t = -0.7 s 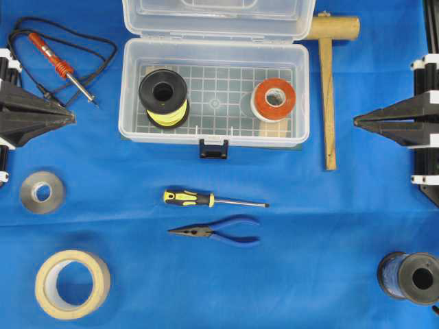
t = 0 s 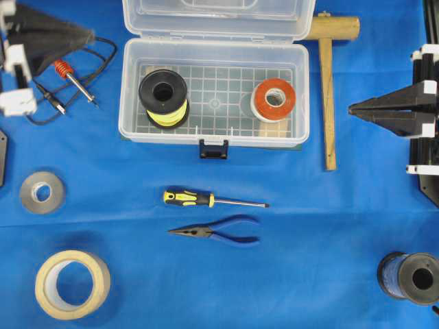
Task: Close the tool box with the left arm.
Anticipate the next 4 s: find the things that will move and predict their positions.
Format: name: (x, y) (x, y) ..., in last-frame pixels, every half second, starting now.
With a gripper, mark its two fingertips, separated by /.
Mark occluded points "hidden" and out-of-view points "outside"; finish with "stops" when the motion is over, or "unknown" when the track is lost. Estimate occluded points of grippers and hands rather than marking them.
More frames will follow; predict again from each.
clear plastic toolbox lid: (218, 16) (218, 16) (218, 16) (218, 16) (218, 39) (217, 62) (216, 78) stops
left gripper: (93, 33)/(93, 37) outside outside outside outside outside (144, 88)/(139, 135) (113, 83)/(108, 134) (84, 77)/(80, 130)
right gripper: (349, 108)/(349, 112) (345, 111)/(345, 114) (340, 113)/(340, 117) stops

